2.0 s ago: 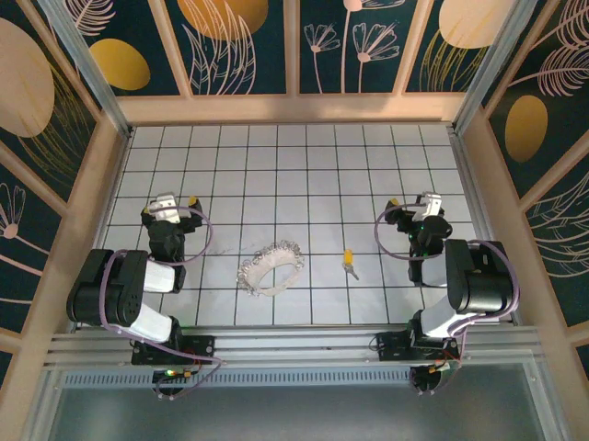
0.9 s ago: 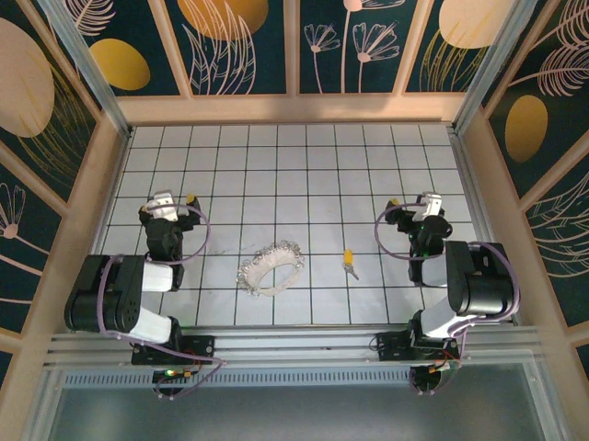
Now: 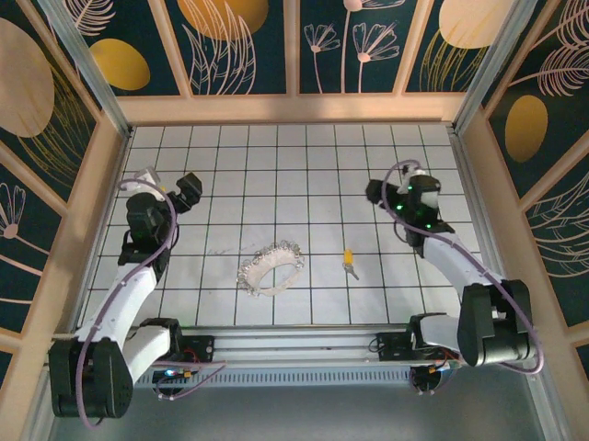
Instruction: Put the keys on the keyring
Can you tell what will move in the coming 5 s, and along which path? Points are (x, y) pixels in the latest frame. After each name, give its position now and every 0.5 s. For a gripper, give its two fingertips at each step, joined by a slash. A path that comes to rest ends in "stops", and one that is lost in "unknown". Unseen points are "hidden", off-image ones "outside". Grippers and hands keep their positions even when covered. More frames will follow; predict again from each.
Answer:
robot's left gripper: (165, 188)/(191, 174) (220, 218)/(244, 208) (229, 222)/(254, 212) (229, 221)/(255, 211) (229, 222)/(255, 212) (231, 222)/(256, 213) (267, 237)/(287, 241) (294, 257)/(303, 263) (298, 263)/(304, 269) (297, 266)/(302, 271) (297, 268)/(301, 272)
robot's right gripper: (371, 183)/(393, 188) (307, 236)/(325, 235) (300, 256)/(316, 255) (299, 264)/(312, 261) (294, 262)/(305, 259) (287, 255)/(299, 252) (317, 222)/(334, 223) (337, 228)/(356, 232) stops

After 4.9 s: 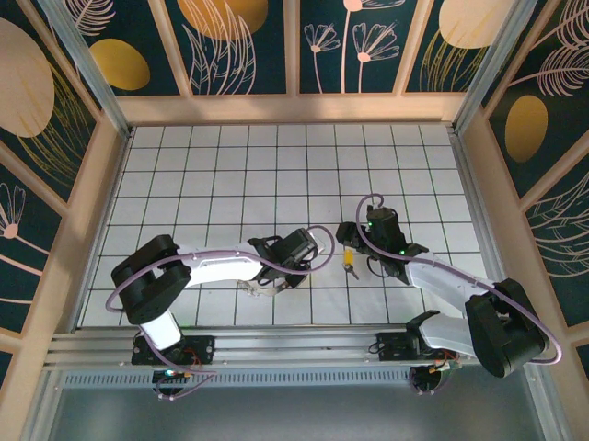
large metal keyring with small rings: (271, 268) (271, 268) (271, 268) (271, 268) (271, 268) (271, 268) (271, 268) (271, 268) (272, 266) (279, 256) (293, 237)
robot's left gripper: (299, 266)/(303, 270) (298, 267)/(302, 272) (299, 269)/(300, 271) (294, 261)/(305, 273) (297, 268)/(306, 278) (294, 262)/(303, 271) (293, 259)/(302, 269) (293, 260)/(299, 266) (296, 262)/(296, 262) (296, 249)/(296, 249) (293, 223)/(293, 223)
robot's right gripper: (340, 229)/(359, 234) (341, 229)/(360, 234) (341, 230)/(360, 235) (342, 231)/(361, 236) (343, 233)/(361, 238) (343, 233)/(361, 238) (343, 233)/(361, 238) (343, 233)/(361, 238) (343, 235)/(358, 238) (338, 231)/(352, 234) (327, 214)/(340, 216)

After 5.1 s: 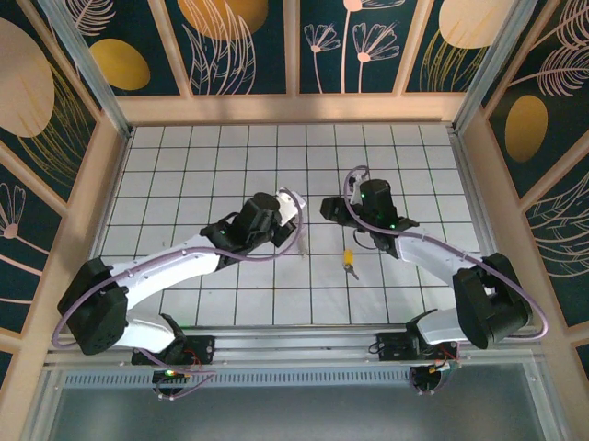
large metal keyring with small rings: (296, 232) (300, 225) (304, 218) (308, 212) (311, 212) (313, 208) (314, 203) (315, 197) (312, 190) (306, 183) (309, 182)
robot's left gripper: (290, 213)/(290, 213) (288, 198)/(288, 198) (297, 193)/(297, 193) (300, 196)/(300, 196) (303, 196)/(303, 196) (304, 197)/(305, 197) (305, 197)/(306, 197) (287, 175)/(297, 186) (276, 153)/(299, 169) (274, 140)/(288, 148) (290, 146)/(294, 152)
robot's right gripper: (321, 204)/(334, 205) (314, 189)/(323, 188) (308, 189)/(315, 184) (309, 194)/(312, 186) (308, 196)/(311, 188) (308, 196)/(310, 189) (309, 192)/(309, 192) (311, 182)/(311, 182) (315, 162)/(315, 162) (314, 156)/(314, 156) (312, 156)/(312, 156)

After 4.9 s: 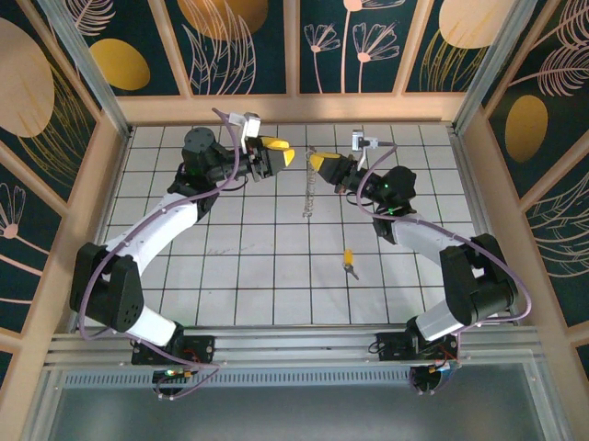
large metal keyring with small rings: (310, 182) (306, 183) (304, 185) (302, 183) (302, 182) (303, 183) (306, 183) (316, 184) (313, 193) (304, 195) (306, 197)
robot's left gripper: (288, 145)/(293, 151) (292, 147)/(295, 152) (299, 154)/(301, 157) (303, 157)/(304, 160) (305, 154)/(306, 158) (307, 155)/(308, 156) (307, 155)/(307, 155) (309, 158)/(309, 159) (309, 167)/(309, 167) stops
robot's right gripper: (312, 156)/(312, 156) (311, 156)/(311, 156) (309, 157)/(309, 157) (309, 156)/(309, 156) (309, 156)/(309, 156) (309, 156)/(309, 156) (309, 157)/(311, 154) (332, 152)/(336, 145) (322, 167)/(325, 159) (314, 168)/(316, 162) (311, 168)/(311, 167)

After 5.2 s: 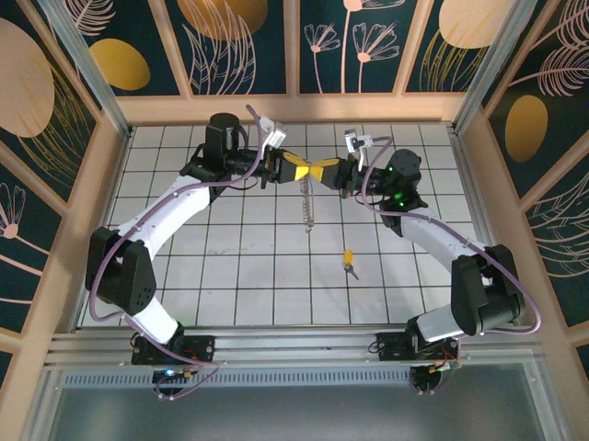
large metal keyring with small rings: (307, 198) (311, 181) (318, 173) (315, 170) (311, 171) (307, 173) (306, 173) (305, 173) (306, 177) (309, 182) (307, 183)
robot's left gripper: (308, 169)/(308, 169) (296, 146)/(300, 155) (298, 137)/(299, 142) (304, 139)/(304, 143) (307, 141)/(307, 144) (309, 141)/(309, 143) (309, 141)/(309, 142) (310, 142)/(310, 143) (310, 143)/(310, 143) (314, 150)/(314, 150) (315, 154)/(315, 154)
robot's right gripper: (311, 168)/(311, 168) (320, 157)/(320, 157) (325, 142)/(325, 142) (318, 141)/(318, 141) (317, 142)/(317, 142) (314, 143)/(314, 143) (314, 143)/(314, 143) (313, 144)/(313, 144) (313, 144)/(313, 144) (328, 146)/(331, 139) (330, 157)/(333, 148)

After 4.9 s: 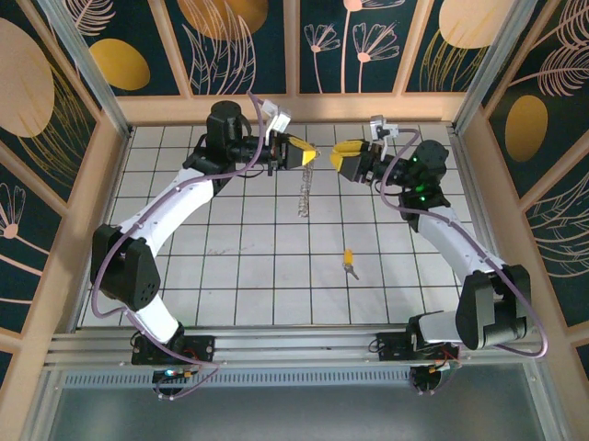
large metal keyring with small rings: (306, 182) (311, 191) (312, 185) (313, 179) (319, 168) (320, 163) (318, 166) (314, 167) stops
robot's left gripper: (315, 153)/(315, 153) (315, 162)/(315, 162) (314, 162)/(314, 163) (311, 151)/(314, 157) (307, 137)/(309, 140) (312, 134)/(312, 137) (314, 132)/(314, 136) (315, 133)/(315, 135) (315, 137)/(315, 139) stops
robot's right gripper: (331, 156)/(334, 147) (320, 160)/(321, 152) (316, 161)/(317, 159) (319, 154)/(319, 154) (330, 136)/(330, 136) (329, 133)/(329, 133) (324, 136)/(324, 136) stops

